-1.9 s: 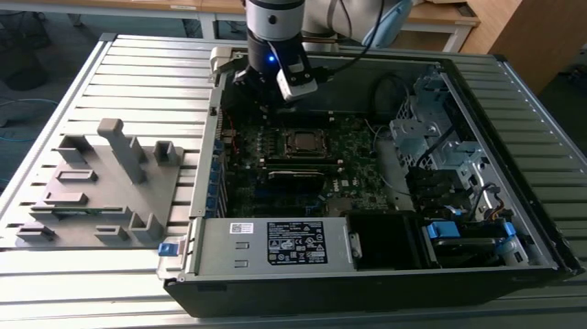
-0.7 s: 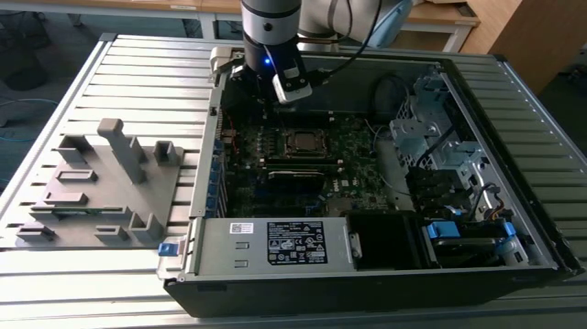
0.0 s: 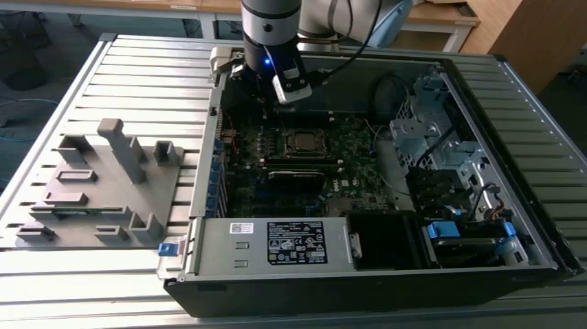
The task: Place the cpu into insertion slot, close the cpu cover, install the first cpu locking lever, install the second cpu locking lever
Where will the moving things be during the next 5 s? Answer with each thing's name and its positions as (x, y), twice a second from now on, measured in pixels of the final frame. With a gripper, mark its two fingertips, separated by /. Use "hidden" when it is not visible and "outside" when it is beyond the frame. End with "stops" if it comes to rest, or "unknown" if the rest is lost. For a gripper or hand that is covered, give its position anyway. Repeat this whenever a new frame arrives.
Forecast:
metal cpu locking lever: (280, 117) (280, 117) (280, 117) (282, 116) (284, 116) (285, 115) (290, 117) (294, 118) (299, 119) stops
gripper: (271, 111)/(271, 111) (271, 108)/(271, 108) (271, 109)/(271, 109) (270, 106)/(270, 106) (271, 106)/(271, 106) (276, 106)/(276, 106) (283, 106)/(282, 106) (289, 106)/(289, 106) (292, 106)/(292, 106) stops

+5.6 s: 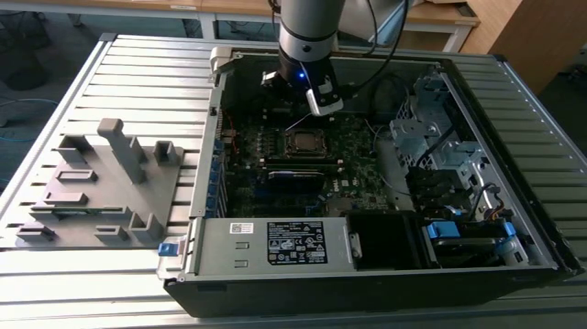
gripper: (296, 111)/(295, 111) (296, 113)/(295, 113) (297, 113)/(296, 113) (298, 114)/(298, 114) (300, 114)/(300, 114) (301, 115)/(301, 115) stops

